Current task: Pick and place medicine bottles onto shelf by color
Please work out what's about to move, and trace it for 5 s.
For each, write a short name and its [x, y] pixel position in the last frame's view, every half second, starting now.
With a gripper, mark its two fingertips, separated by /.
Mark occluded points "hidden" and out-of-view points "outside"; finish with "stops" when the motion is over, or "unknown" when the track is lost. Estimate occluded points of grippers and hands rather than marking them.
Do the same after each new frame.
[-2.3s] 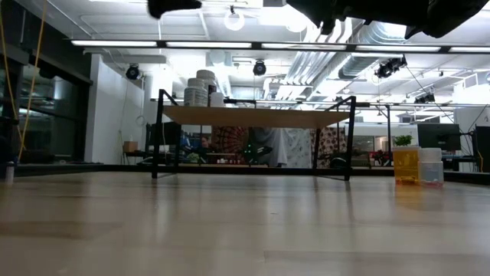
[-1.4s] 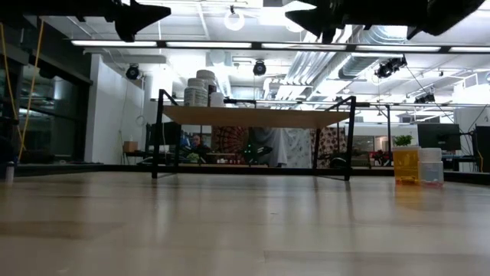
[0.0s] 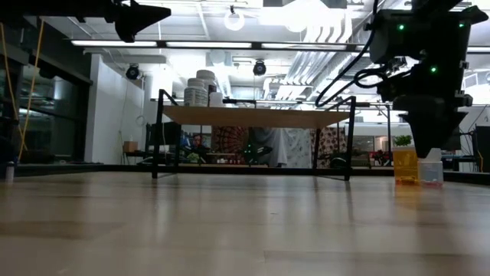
clear pill bottle with white cap: [430, 167] [430, 167] [437, 166] [381, 132] [309, 90] [249, 76] [221, 95] [218, 97] [217, 99] [216, 101] [223, 101]
robot's right gripper: [423, 156]/[436, 150] [424, 155]/[433, 151] [430, 154]/[435, 152] [409, 94]/[411, 99] [304, 32]/[307, 36] [244, 73]/[248, 75] [220, 86]/[224, 87] [221, 87]/[227, 89] [220, 90]/[227, 93] [215, 90]/[222, 92] [232, 91]/[237, 93]

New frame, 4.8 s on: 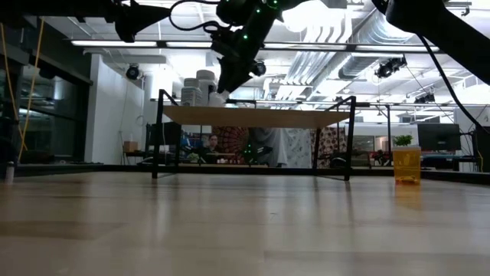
clear pill bottle with white cap: [218, 102] [229, 100] [238, 98] [268, 88] [290, 87] [304, 91] [316, 96] [320, 99] [322, 103] stops
robot's right gripper: [222, 92]/[228, 94] [243, 94]/[248, 96] [244, 88]/[247, 90] [278, 78]/[280, 81] [289, 75]/[294, 77] [320, 86]/[326, 87] [317, 88]/[325, 90] [322, 93]/[330, 95] [320, 98]/[327, 99] [319, 99]/[329, 100] [302, 75]/[312, 80]

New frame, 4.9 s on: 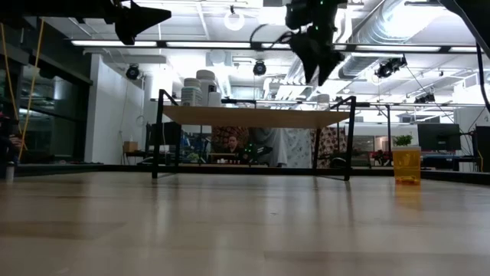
amber pill bottle: [407, 165] [407, 165] [407, 165] [407, 165] [407, 165] [407, 165] [407, 165] [407, 165] [408, 160] [357, 85] [327, 70]
robot's right gripper: [307, 81]/[318, 85] [286, 43]/[288, 57] [377, 60]/[379, 74] [403, 115]/[415, 117] [398, 132]/[412, 131] [401, 149]/[412, 148] [397, 153]/[409, 153] [400, 154]/[410, 153] [402, 152]/[411, 152] [351, 64]/[356, 76] [316, 48]/[323, 52]

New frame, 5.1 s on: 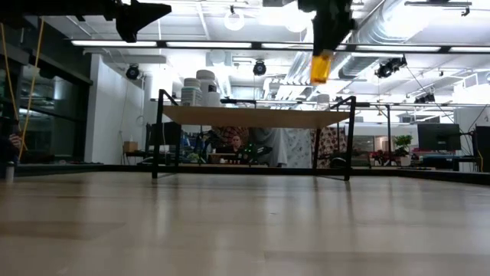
amber pill bottle: [321, 67] [324, 78] [327, 89] [328, 97] [328, 101] stops
robot's right gripper: [318, 61]/[326, 63] [320, 85]/[329, 85] [320, 85]/[332, 86] [324, 92]/[337, 92] [321, 93]/[334, 93] [319, 88]/[334, 89] [321, 60]/[331, 66] [367, 35]/[369, 63] [461, 8]/[453, 53] outside outside

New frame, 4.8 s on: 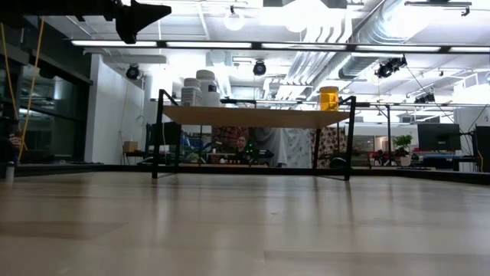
green medicine bottle: hidden hidden hidden hidden hidden [361, 20] [323, 31] [290, 49] [301, 68] [312, 84] [318, 85]
robot's right gripper: outside outside outside outside outside outside outside [299, 42]/[309, 46] [306, 60]/[317, 65] [311, 65]/[323, 70] [316, 68]/[328, 72]

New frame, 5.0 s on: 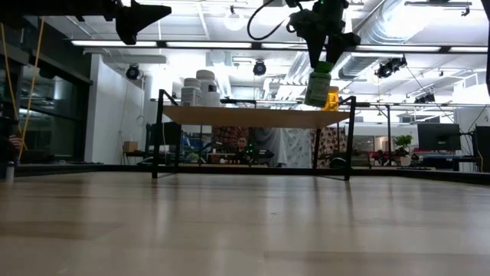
green medicine bottle: [318, 85] [314, 88] [309, 90] [303, 92] [309, 97] [384, 148] [467, 172] hidden hidden [488, 172] [488, 172]
robot's right gripper: [316, 68]/[328, 72] [311, 72]/[323, 77] [307, 74]/[319, 79] [306, 76]/[316, 80] [303, 75]/[315, 80] [303, 65]/[314, 71] [352, 58]/[357, 63] outside outside outside outside

